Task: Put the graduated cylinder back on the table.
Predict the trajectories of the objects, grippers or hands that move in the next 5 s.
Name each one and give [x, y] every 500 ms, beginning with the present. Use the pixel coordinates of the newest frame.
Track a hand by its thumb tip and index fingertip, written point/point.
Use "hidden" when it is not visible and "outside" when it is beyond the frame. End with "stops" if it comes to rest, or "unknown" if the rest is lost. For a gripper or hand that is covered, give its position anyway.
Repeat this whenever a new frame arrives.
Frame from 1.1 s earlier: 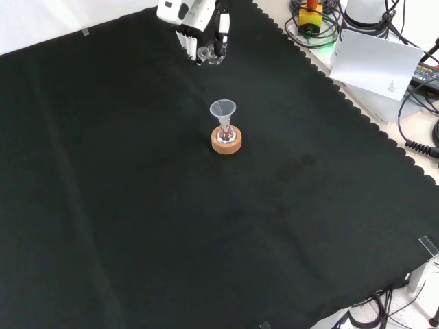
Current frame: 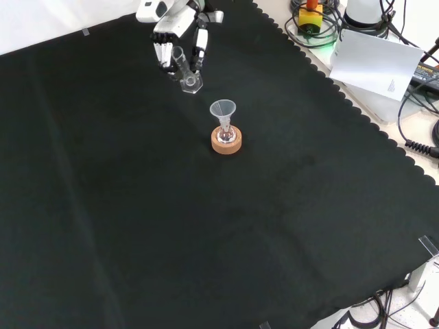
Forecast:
clear glass graduated cylinder: [185, 69] [171, 81] [162, 88] [162, 96] [161, 100] [162, 103] [163, 104] [164, 106] [164, 106] [162, 106] [160, 106]
white five-fingered robot hand: [192, 73]/[173, 75] [179, 85]/[160, 85] [171, 94]/[154, 93] [171, 102]/[154, 100] [170, 106]/[153, 104] [171, 109]/[154, 107] [173, 111]/[155, 108] [174, 112]/[155, 109] [174, 111]/[150, 108] [173, 110]/[145, 109] [173, 108]/[141, 110]

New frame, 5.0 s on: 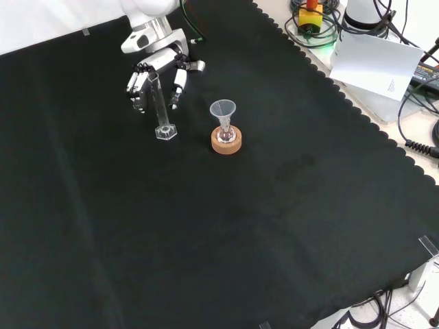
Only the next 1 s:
white five-fingered robot hand: [173, 108]/[141, 110] [171, 94]/[134, 95] [172, 75]/[130, 73]

